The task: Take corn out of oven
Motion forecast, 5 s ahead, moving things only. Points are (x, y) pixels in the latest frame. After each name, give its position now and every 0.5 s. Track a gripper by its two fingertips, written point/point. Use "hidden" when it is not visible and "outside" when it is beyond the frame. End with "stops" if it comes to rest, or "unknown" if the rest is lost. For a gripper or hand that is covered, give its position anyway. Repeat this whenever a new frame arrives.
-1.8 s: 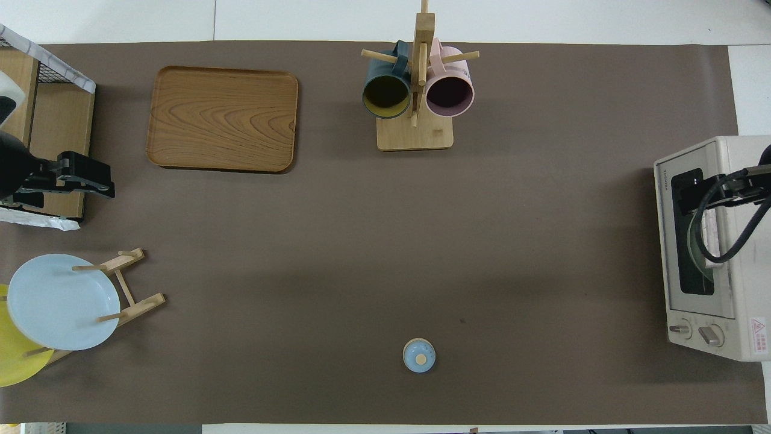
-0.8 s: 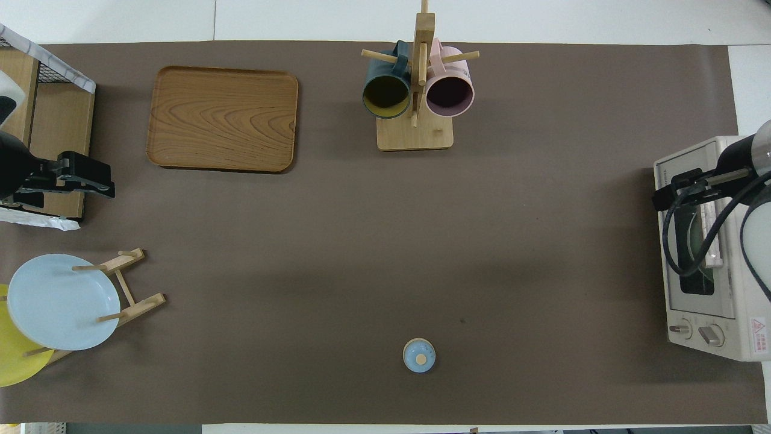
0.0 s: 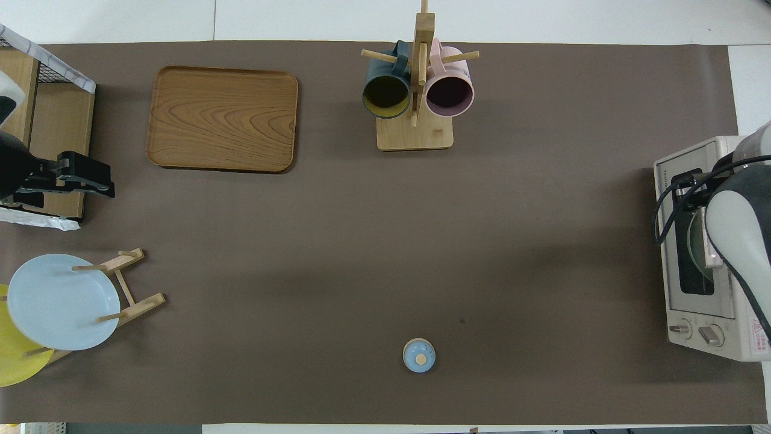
toaster oven door: (695, 229) (695, 229) (692, 230) (682, 231) (650, 234) (629, 236) stops
light green plate: (711, 241) (711, 241) hidden hidden hidden hidden hidden hidden (678, 245) (679, 241) hidden
robot's right gripper: (685, 206)/(684, 206) (713, 215)/(713, 215) (707, 219)/(707, 219) (663, 219)/(662, 219) (617, 217)/(616, 217) (591, 223)/(591, 223) (588, 230)/(588, 230) (636, 230)/(617, 229) (639, 244)/(620, 243) (635, 249)/(632, 249) (594, 240)/(593, 240)

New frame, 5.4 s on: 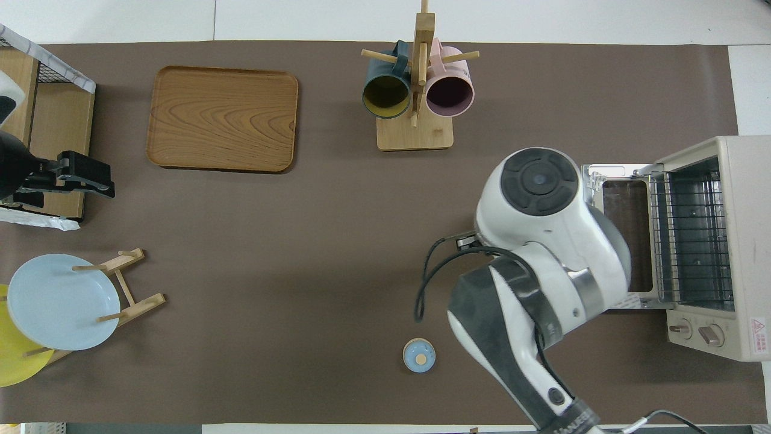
toaster oven door: (624, 236) (624, 236) (624, 236) (624, 236) (624, 236) (624, 236) (624, 236) (624, 236) (643, 234) (668, 232) (689, 229)
light green plate: hidden (423, 246) (410, 246) stops
yellow corn cob: hidden (435, 248) (424, 246) hidden (410, 246) (410, 246) (410, 246) (410, 246) (396, 233) (379, 215) (250, 157)
robot's left gripper: (106, 187)/(38, 198) (105, 184)/(38, 194) (100, 181)/(33, 192) (101, 176)/(35, 187) (199, 194)/(140, 197) (359, 222)/(308, 228) (426, 238)/(382, 242) (430, 230)/(388, 233) (422, 234)/(394, 236) (397, 203)/(370, 207) (260, 142)/(231, 145)
robot's right gripper: (499, 246)/(497, 246) (379, 260)/(378, 260) (369, 256)/(366, 256) (402, 237)/(372, 237) (520, 245)/(496, 243) (556, 272)/(544, 271) (576, 270)/(575, 270) (579, 274)/(579, 274) (588, 274)/(588, 274) (658, 272)/(654, 273) (710, 273)/(699, 275)

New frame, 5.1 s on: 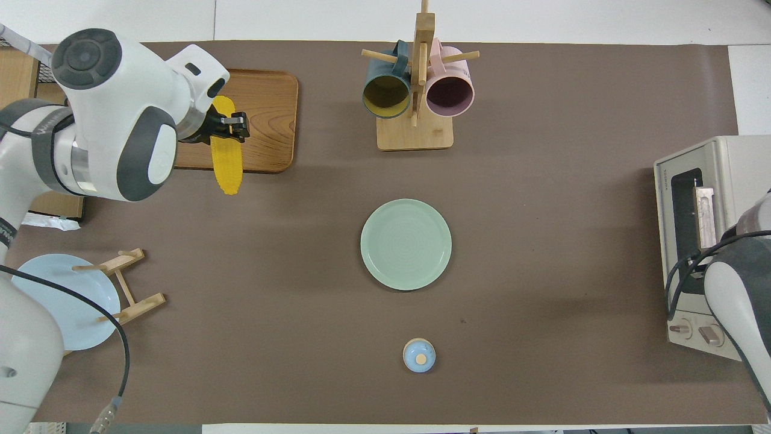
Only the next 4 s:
yellow corn cob: (225, 146) (205, 107) (210, 104) stops
robot's left gripper: (240, 135)/(212, 138) (214, 97)/(189, 99) (224, 93)/(188, 94) (179, 87)/(129, 90) (77, 143)/(7, 150) (54, 212)/outside (63, 189)/outside (64, 187)/outside (64, 183)/outside
robot's right gripper: (712, 273)/(700, 275) (730, 259)/(690, 266) (731, 233)/(668, 244) (707, 228)/(643, 242) (714, 217)/(651, 226) (715, 208)/(651, 216) (723, 209)/(658, 214) (735, 210)/(669, 213) (738, 210)/(673, 213)

